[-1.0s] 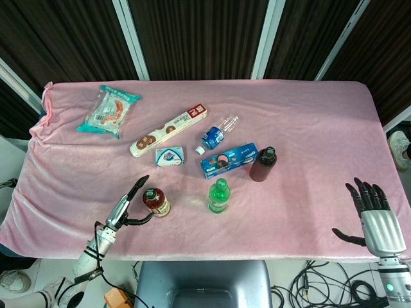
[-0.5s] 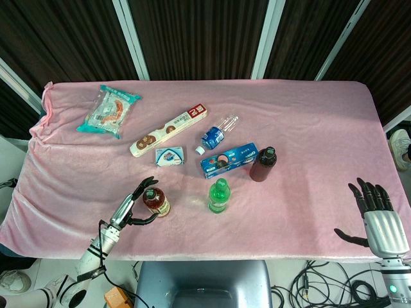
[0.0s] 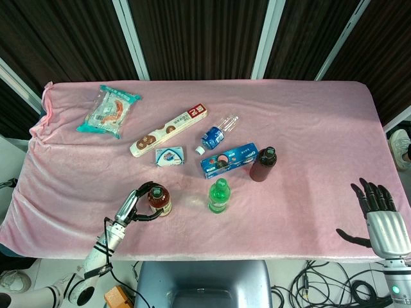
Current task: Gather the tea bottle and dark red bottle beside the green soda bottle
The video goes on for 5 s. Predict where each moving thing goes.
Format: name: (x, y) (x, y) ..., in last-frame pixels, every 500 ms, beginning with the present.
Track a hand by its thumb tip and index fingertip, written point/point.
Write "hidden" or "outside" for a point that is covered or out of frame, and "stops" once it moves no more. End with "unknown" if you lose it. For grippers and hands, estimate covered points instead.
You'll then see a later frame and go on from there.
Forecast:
amber tea bottle: (160, 201) (179, 199) (190, 199) (196, 200) (196, 201) (196, 203) stops
dark red bottle: (263, 164) (263, 164) (263, 164) (263, 164) (263, 164) (263, 164) (263, 164) (263, 164) (263, 164) (263, 166) (260, 173)
left robot hand: (162, 210)/(162, 186) (182, 209)/(183, 185) (193, 209)/(194, 185) (199, 209)/(198, 185) (200, 209)/(199, 186) (199, 212)/(195, 184) (190, 214)/(188, 178) (127, 213)/(125, 176) (60, 225)/(55, 190) (57, 227)/(52, 192) (58, 228)/(53, 193)
right robot hand: (336, 229)/(351, 184) (337, 230)/(351, 185) (338, 232)/(352, 186) (340, 232)/(354, 186) (341, 232)/(356, 186) (340, 232)/(356, 186) (339, 232)/(354, 186) (329, 222)/(342, 176) (296, 191)/(307, 150) (263, 176)/(270, 142) (255, 180)/(259, 158)

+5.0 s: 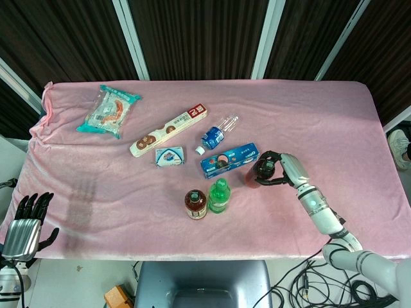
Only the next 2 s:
dark red bottle: (260, 173) (247, 191) (243, 193) stops
right robot hand: (255, 180)/(259, 158) (243, 198)/(244, 176) (238, 200)/(240, 179) (247, 202)/(248, 166) (296, 217)/(301, 175)

